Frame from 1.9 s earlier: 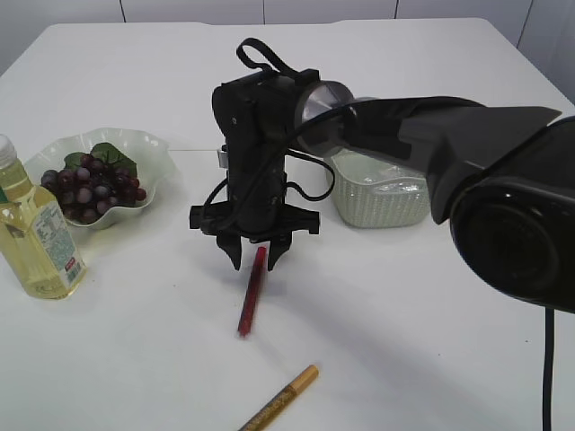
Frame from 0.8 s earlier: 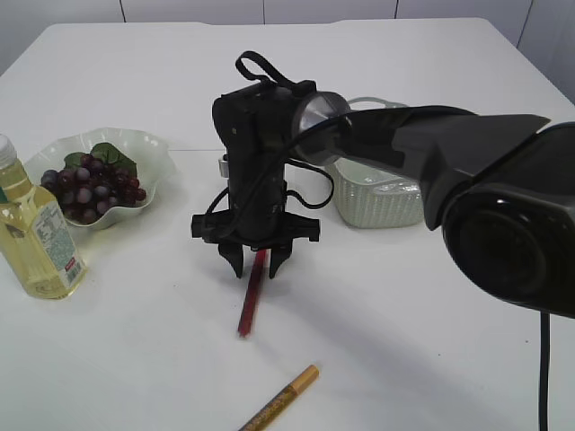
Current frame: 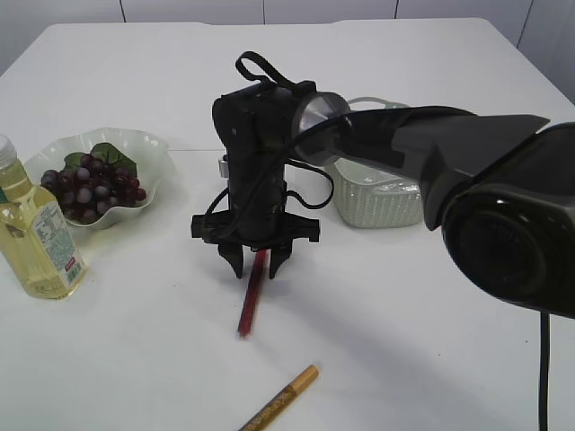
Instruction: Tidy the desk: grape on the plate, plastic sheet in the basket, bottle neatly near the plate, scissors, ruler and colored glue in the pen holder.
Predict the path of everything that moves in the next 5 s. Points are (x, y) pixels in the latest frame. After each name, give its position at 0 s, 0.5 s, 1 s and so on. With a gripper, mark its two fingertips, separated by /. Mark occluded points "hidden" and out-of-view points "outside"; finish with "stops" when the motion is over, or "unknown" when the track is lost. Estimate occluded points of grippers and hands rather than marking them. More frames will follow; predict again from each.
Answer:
red glitter glue pen: (252, 291) (250, 292) (248, 292) (244, 293) (244, 293) (241, 293) (253, 277) (239, 248) (218, 198) (208, 131) (235, 59)
robot's right gripper: (243, 269)/(271, 269) (243, 269)/(272, 268) (238, 272)/(266, 272) (238, 273)/(260, 274) (241, 273)/(257, 274) (238, 280)/(247, 281) (251, 269)/(256, 268) (236, 242)/(239, 240) (189, 165)/(193, 163) (202, 116)/(206, 114) (234, 48)/(238, 46)

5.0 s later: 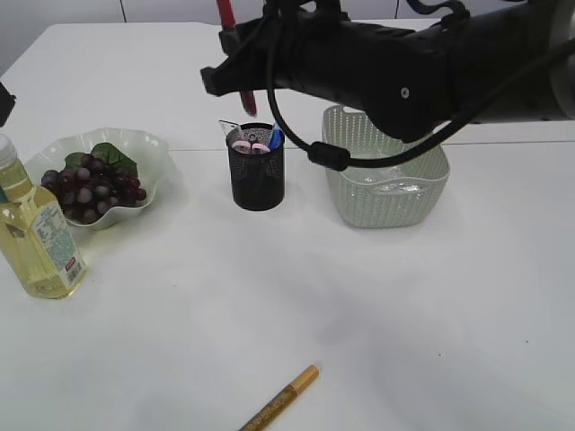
red glitter glue pen: (237, 54) (259, 44) (255, 58) (256, 77) (257, 94) (254, 132) (254, 138) (253, 132) stops
robot's left gripper: outside outside/(5, 93) outside/(5, 92) outside/(14, 96) outside/(15, 96) outside/(15, 96) outside/(17, 96) (70, 109)/(96, 117) (125, 175)/(152, 187) (213, 308)/(237, 326) (261, 380)/(284, 401)
robot's right gripper: (238, 39)/(242, 37) (262, 32)/(266, 30) (257, 53)/(261, 52) (257, 68)/(261, 67) (252, 81)/(264, 78) (248, 93)/(272, 88) (279, 108)/(305, 101) (312, 122)/(340, 114) (371, 118)/(400, 108) (499, 74)/(532, 62) (512, 69)/(544, 56)

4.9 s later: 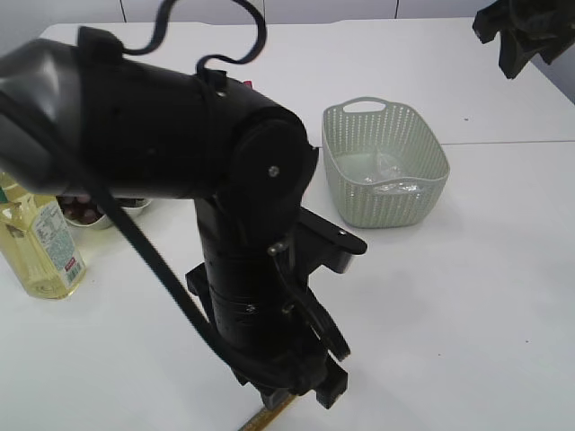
gold glitter glue pen: (274, 404) (274, 404) (274, 404) (274, 404) (274, 405) (274, 406) (274, 408) (270, 407) (266, 393) (264, 293) (206, 110)
robot's left gripper: (251, 379)/(274, 400) (271, 396)/(292, 417) (265, 397)/(284, 418) (266, 395)/(286, 414) (268, 397)/(288, 416) (265, 406)/(284, 425) (266, 408)/(283, 426) (271, 414)/(274, 417) (263, 402)/(266, 404) (269, 298)/(272, 299) (201, 90)/(204, 89)
robot's right gripper: (512, 69)/(544, 56) (512, 69)/(545, 56) (512, 69)/(545, 56) (513, 69)/(545, 57) (513, 69)/(545, 57) (512, 70)/(545, 57) (512, 70)/(545, 57) (512, 70)/(544, 57) (504, 72)/(536, 60) (502, 72)/(534, 61) (499, 73)/(531, 62)

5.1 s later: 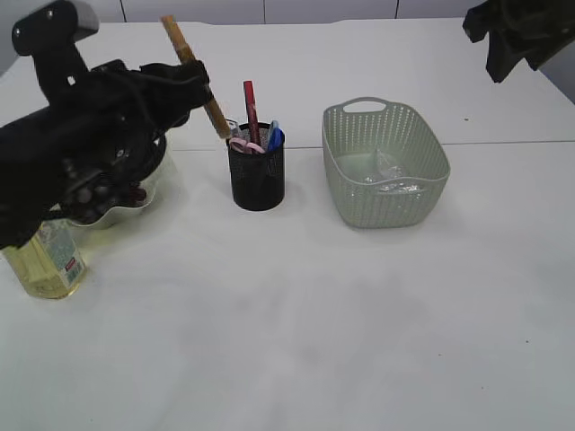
red glitter glue pen: (253, 132) (253, 132) (253, 132) (253, 132) (255, 141) (257, 150) (255, 155) stops
gold glitter glue pen: (195, 77) (212, 86) (230, 94) (247, 102) (250, 126) (253, 151) (254, 159) stops
robot's left gripper: (202, 77)/(205, 76) (251, 41)/(255, 40) (247, 78)/(251, 78) (249, 97)/(254, 97) (249, 99)/(255, 99) (241, 99)/(261, 99) (233, 74)/(257, 74) (195, 79)/(222, 82) (113, 59)/(148, 63) (95, 45)/(140, 51) (111, 12)/(160, 14)
robot's right gripper: (499, 73)/(531, 62) (502, 72)/(534, 61) (504, 72)/(537, 60) (504, 72)/(537, 60) (504, 72)/(537, 60) (505, 72)/(537, 60) (505, 72)/(537, 60) (495, 74)/(528, 64) (483, 73)/(516, 67) (497, 15)/(535, 14) outside

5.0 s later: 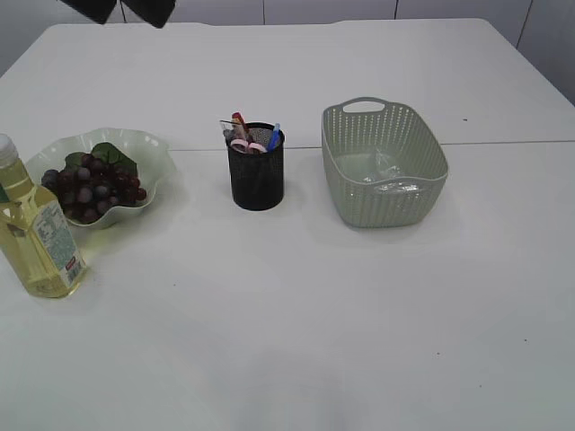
robot's left gripper: (107, 6)/(156, 7) (28, 119)/(75, 129) outside outside outside stops

